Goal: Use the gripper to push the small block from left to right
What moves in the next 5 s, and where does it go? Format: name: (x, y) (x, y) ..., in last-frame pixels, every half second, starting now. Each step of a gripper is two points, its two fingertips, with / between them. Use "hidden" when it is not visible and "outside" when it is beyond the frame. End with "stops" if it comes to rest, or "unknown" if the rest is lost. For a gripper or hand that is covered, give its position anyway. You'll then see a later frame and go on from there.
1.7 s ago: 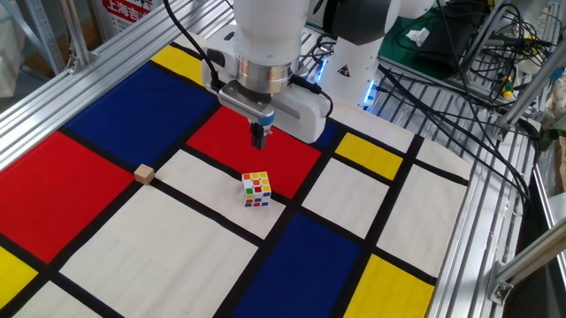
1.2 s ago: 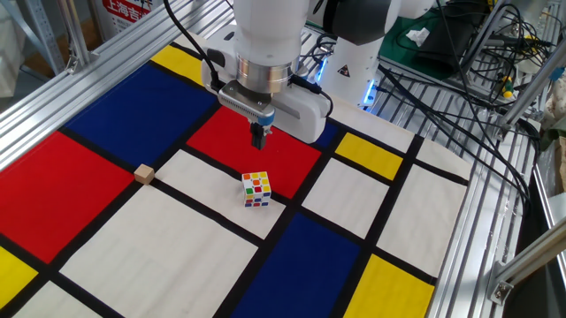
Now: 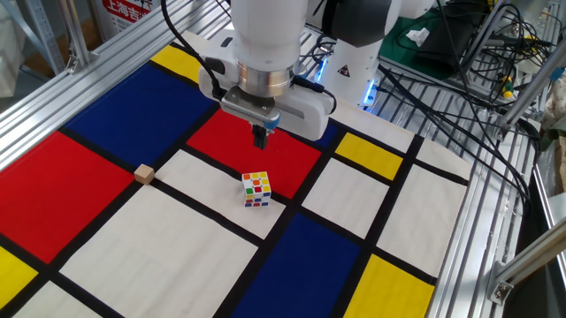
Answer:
gripper: (261, 146)/(261, 146) (260, 147)/(260, 147) (250, 150)/(250, 150) (233, 150)/(233, 150) (224, 151)/(224, 151) (215, 152)/(215, 152) (197, 158)/(197, 158) (193, 166)/(193, 166) stops

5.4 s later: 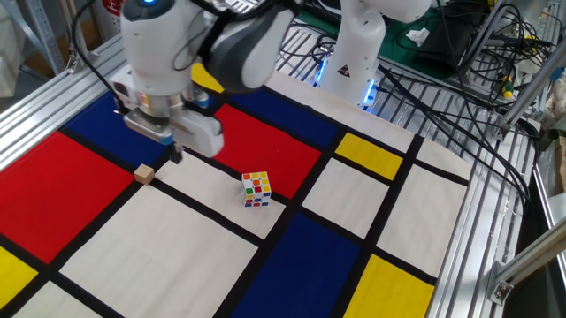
gripper: (176, 160)/(176, 160) (158, 154)/(158, 154) (157, 154)/(157, 154) (156, 155)/(156, 155) (156, 155)/(156, 155) (157, 155)/(157, 155) (144, 162)/(144, 162) (131, 166)/(131, 166) (130, 168)/(130, 168) (127, 160)/(127, 160) (129, 160)/(129, 160)

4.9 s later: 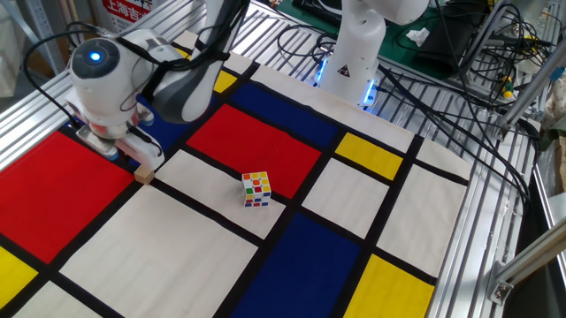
small wooden block: (144, 174) (144, 174) (144, 174) (144, 174) (145, 175) (146, 175) (149, 177) (152, 178) (156, 180) (158, 182) (161, 184)
gripper: (128, 159)/(128, 159) (130, 164)/(130, 164) (132, 166)/(132, 166) (133, 168)/(133, 168) (136, 169)/(136, 169) (138, 172)/(138, 172) (142, 173)/(142, 173) (145, 174)/(145, 174) (149, 174)/(149, 174) (152, 175)/(152, 175) (154, 177)/(154, 177)

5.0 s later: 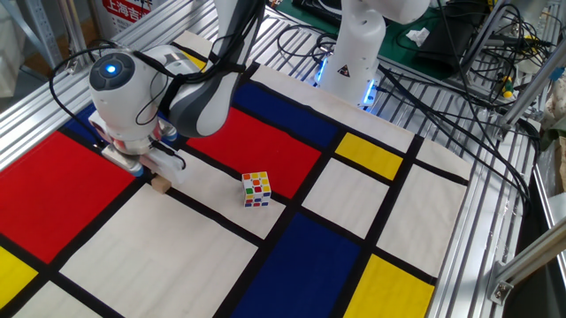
small wooden block: (161, 184) (166, 186) (169, 187) (171, 189) (174, 192) (178, 194) (180, 194) (180, 194) (183, 196) (192, 204) (195, 208)
gripper: (156, 178)/(156, 178) (160, 178)/(160, 178) (164, 180)/(164, 180) (167, 184)/(167, 184) (171, 186)/(171, 186) (174, 187)/(174, 187) (176, 187)/(176, 187) (175, 187)/(175, 187) (177, 189)/(177, 189) (190, 195)/(190, 195) (192, 199)/(192, 199)

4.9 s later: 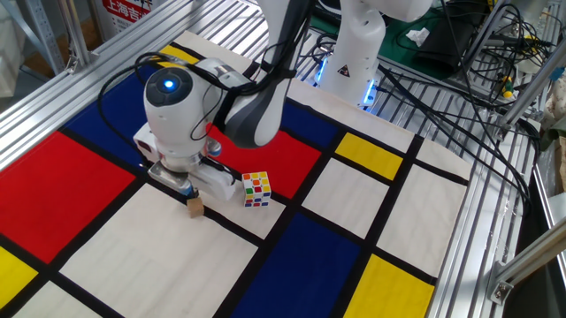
small wooden block: (195, 208) (195, 210) (195, 211) (195, 212) (197, 214) (208, 220) (210, 221) (210, 221) (210, 221) (210, 221) (213, 224)
gripper: (194, 197)/(194, 197) (181, 203)/(181, 203) (179, 203)/(179, 203) (189, 206)/(189, 206) (191, 207)/(191, 207) (204, 212)/(204, 212) (205, 212)/(205, 212) (199, 212)/(199, 212) (193, 213)/(193, 213) (199, 216)/(199, 216) (207, 218)/(207, 218)

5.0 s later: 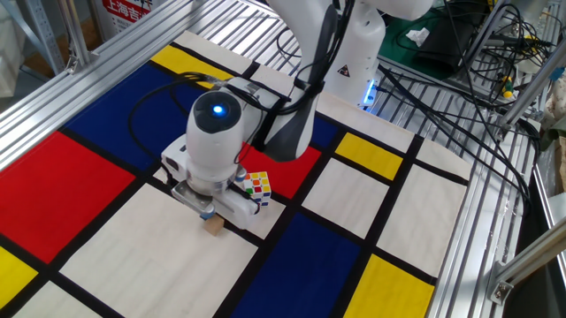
small wooden block: (213, 224) (215, 225) (215, 225) (216, 226) (219, 228) (227, 234) (235, 240) (238, 243) (240, 245) (244, 249) (249, 253)
gripper: (206, 218)/(206, 218) (208, 219)/(208, 219) (208, 218)/(208, 218) (208, 218)/(208, 218) (211, 218)/(211, 218) (218, 223)/(218, 223) (227, 228)/(227, 228) (235, 233)/(235, 233) (236, 235)/(236, 235) (234, 239)/(234, 239) (240, 244)/(240, 244)

